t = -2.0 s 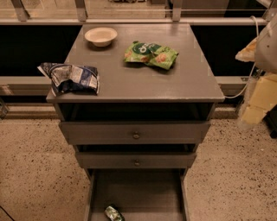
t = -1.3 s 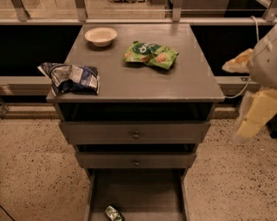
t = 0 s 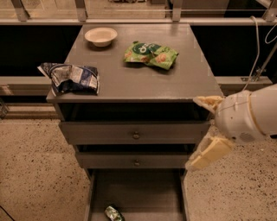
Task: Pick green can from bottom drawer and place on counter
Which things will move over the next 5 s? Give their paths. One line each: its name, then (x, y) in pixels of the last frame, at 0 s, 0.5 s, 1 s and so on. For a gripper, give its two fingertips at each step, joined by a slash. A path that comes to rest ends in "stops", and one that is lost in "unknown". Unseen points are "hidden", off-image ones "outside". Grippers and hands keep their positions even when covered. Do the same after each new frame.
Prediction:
robot gripper: (194, 100)/(187, 167) (183, 116)/(172, 180) (172, 132)/(156, 192) (163, 152)/(143, 210) (148, 180)/(129, 219) (151, 189)/(132, 219) (147, 190)/(128, 219) (141, 187)/(122, 219) (135, 183)/(116, 218) (134, 185)/(116, 219) (133, 189)/(116, 219)

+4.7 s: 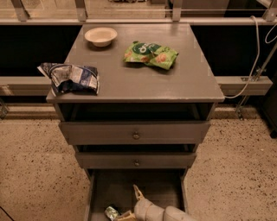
green can: (115, 215) (115, 215) (115, 215) (115, 215) (115, 215) (114, 212) (114, 210) (112, 208) (113, 215) (113, 216) (124, 204)
robot gripper: (134, 185)/(116, 219) (131, 191)/(115, 219) (127, 196)/(111, 219) (124, 201)/(110, 219) (121, 205)/(109, 219) (119, 204)/(110, 219) (117, 204)/(111, 218) (114, 201)/(113, 217) (114, 206)/(118, 219) (114, 207)/(118, 219) (123, 195)/(128, 212)

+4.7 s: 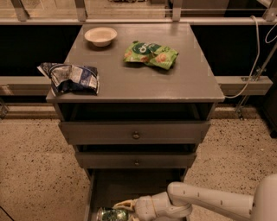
green can: (113, 216) (129, 198) (144, 181) (152, 161) (158, 135) (157, 106) (158, 83) (161, 78) (161, 77) (161, 76) (159, 76)
robot gripper: (113, 207)/(118, 219) (129, 189)/(132, 207) (144, 171)/(147, 193) (151, 150)/(155, 173) (155, 124)/(161, 148) (157, 94)/(160, 119) (161, 71)/(161, 96) (167, 69)/(163, 89) (167, 68)/(161, 87) (167, 68)/(159, 85) (165, 69)/(157, 85)

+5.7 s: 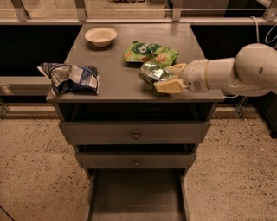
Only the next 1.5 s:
green can: (157, 76) (156, 78) (156, 80) (156, 81)
robot gripper: (163, 69)/(155, 85) (171, 63)/(158, 91) (179, 56)/(161, 97) (184, 52)/(164, 101)

